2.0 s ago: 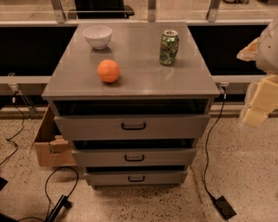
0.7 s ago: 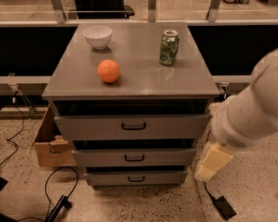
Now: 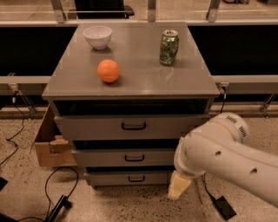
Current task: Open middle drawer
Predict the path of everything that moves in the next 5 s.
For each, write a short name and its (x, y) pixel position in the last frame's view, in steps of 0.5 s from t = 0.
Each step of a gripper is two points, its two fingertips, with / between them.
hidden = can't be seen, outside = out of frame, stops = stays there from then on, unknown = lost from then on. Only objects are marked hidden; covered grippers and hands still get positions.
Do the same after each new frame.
gray drawer with black handle: (134, 153) (134, 153) (134, 153) (134, 153) (134, 153) (134, 153) (134, 153) (134, 153) (134, 153) (135, 158) (134, 162)
robot gripper: (172, 197)/(181, 140) (167, 199)/(177, 145) (163, 196)/(172, 147) (167, 191)/(173, 146) (171, 187)/(173, 145) (172, 187)/(173, 146) (174, 184)/(172, 145) (172, 179)/(172, 147) (171, 174)/(172, 152) (175, 172)/(175, 163) (176, 173)/(176, 167)

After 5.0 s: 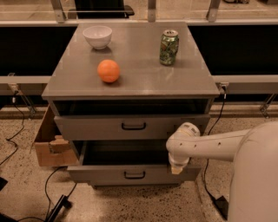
gray drawer with black handle: (134, 162) (134, 161) (134, 160) (134, 159) (134, 160) (134, 163) (134, 168) (134, 170) (134, 170) stops
robot gripper: (176, 173)/(176, 167) (175, 178)/(176, 161) (175, 182)/(176, 155) (174, 187)/(176, 154) (173, 191)/(175, 163) (173, 192)/(175, 172) (174, 187)/(175, 181) (173, 190)/(174, 183) (173, 189)/(174, 183) (173, 201)/(175, 171) (173, 206)/(175, 170)

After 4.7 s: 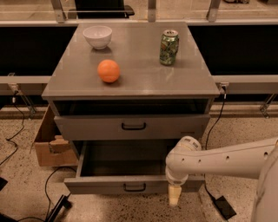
gray drawer with black handle: (134, 167) (134, 167) (134, 167) (134, 171) (134, 175) (134, 177) (134, 178) (134, 180) (134, 183) (135, 187) (135, 191)
robot gripper: (173, 204)/(175, 167) (172, 207)/(175, 171) (172, 211)/(176, 175) (170, 209)/(174, 184) (169, 206)/(172, 193) (169, 206)/(171, 199) (169, 208)/(170, 201) (169, 211)/(170, 204) (169, 215)/(170, 208) (172, 220)/(174, 216) outside

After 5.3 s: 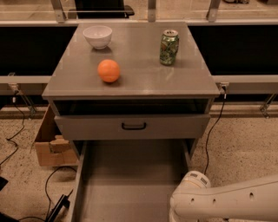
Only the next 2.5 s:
gray drawer with black handle: (135, 194) (135, 201) stops

